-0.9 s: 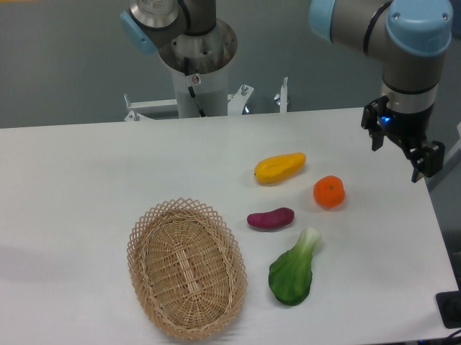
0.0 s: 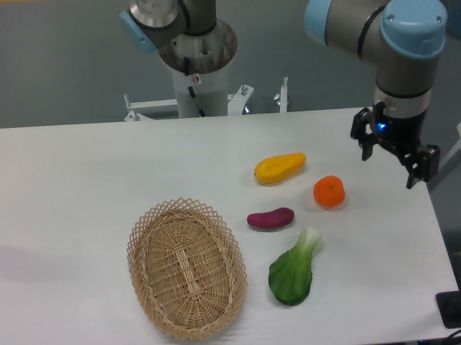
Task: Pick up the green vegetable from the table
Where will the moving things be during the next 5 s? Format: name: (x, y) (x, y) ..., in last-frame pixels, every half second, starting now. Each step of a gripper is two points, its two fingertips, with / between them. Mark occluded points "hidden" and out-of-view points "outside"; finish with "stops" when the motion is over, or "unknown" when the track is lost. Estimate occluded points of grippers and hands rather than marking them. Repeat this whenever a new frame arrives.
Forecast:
green bok choy: (294, 270) (294, 270) (294, 270) (294, 270) (294, 270) (294, 270) (294, 270) (298, 274) (312, 268) (327, 253) (343, 224)
gripper: (408, 182)/(368, 156) (395, 207)/(346, 193) (352, 244)/(308, 229) (328, 249)/(292, 229) (323, 250)/(289, 231) (320, 251)/(286, 232) (318, 254)/(293, 240) (316, 253)/(303, 246) (340, 253)/(325, 246) (352, 225)/(336, 217) (383, 181)/(366, 172)

